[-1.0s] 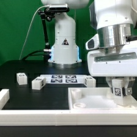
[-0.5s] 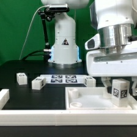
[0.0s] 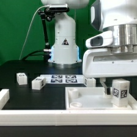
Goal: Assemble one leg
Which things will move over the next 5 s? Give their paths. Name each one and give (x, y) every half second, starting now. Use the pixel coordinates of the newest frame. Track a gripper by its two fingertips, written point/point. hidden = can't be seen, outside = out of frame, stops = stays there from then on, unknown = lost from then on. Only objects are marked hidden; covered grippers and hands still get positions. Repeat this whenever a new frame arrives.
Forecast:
white tagged table leg: (121, 93) (121, 93) (121, 93) (121, 93) (121, 93) (122, 93) (124, 93) (124, 94) (124, 94) (124, 94) (124, 93)
white square tabletop: (98, 100) (98, 100) (99, 100) (100, 100) (101, 100) (102, 100) stops
gripper: (111, 94)/outside (110, 96)/(131, 93) (116, 95)/(125, 94) (114, 95)/(125, 94) (115, 94)/(125, 94) (120, 93)/(125, 94) (118, 92)/(131, 95) (114, 93)/outside (112, 94)/outside (119, 93)/(130, 93) (118, 93)/(130, 93)

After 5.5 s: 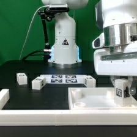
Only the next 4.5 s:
white tagged table leg: (123, 93) (124, 93) (124, 93) (124, 93) (124, 93) (125, 93) (124, 93) (117, 93) (107, 93) (106, 93)
white square tabletop: (103, 100) (102, 100) (102, 100) (102, 100) (102, 100) (103, 100) (102, 100) (97, 99) (89, 99) (88, 98)
gripper: (121, 92)/(129, 93) (125, 91)/(127, 93) (121, 91)/(134, 94) (116, 93)/outside (115, 93)/outside (119, 93)/(135, 92) (120, 93)/(131, 93) (112, 93)/(124, 93) (100, 92)/(110, 93) (96, 91)/(116, 94)

